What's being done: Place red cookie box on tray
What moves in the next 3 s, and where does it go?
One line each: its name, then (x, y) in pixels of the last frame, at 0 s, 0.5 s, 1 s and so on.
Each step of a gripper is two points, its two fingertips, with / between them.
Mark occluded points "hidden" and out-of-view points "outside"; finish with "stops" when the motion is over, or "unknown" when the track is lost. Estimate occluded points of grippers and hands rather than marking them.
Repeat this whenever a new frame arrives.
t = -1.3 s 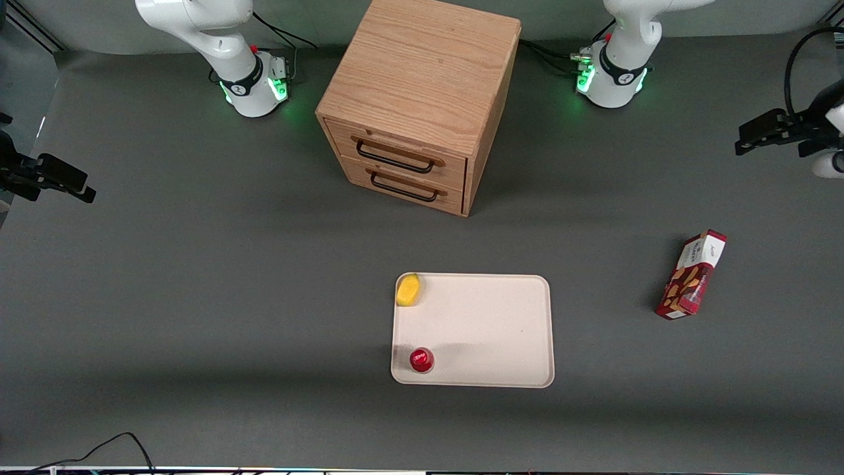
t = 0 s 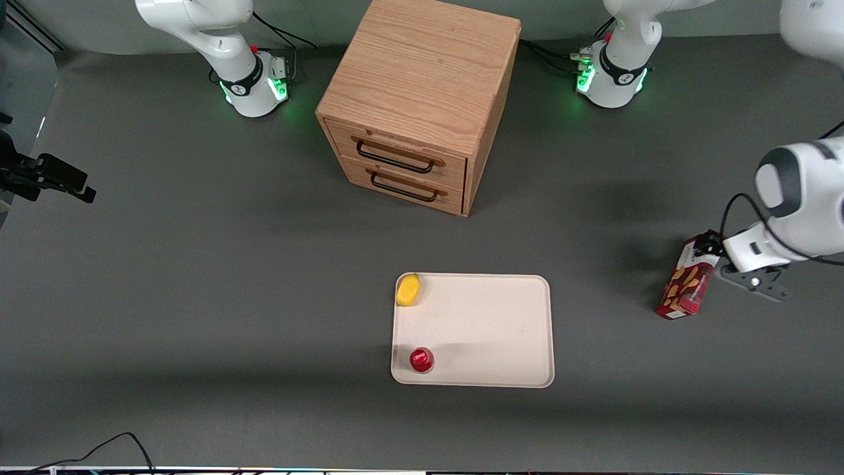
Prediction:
red cookie box: (691, 274) (694, 278) (725, 263) (629, 292) (545, 319) (538, 322) (538, 322)
right gripper: (700, 255)/(700, 237) (692, 267)/(694, 253) (733, 259)/(736, 245) (626, 286)/(626, 275) (532, 311)/(530, 301) (550, 301)/(549, 288) (652, 230)/(654, 212)

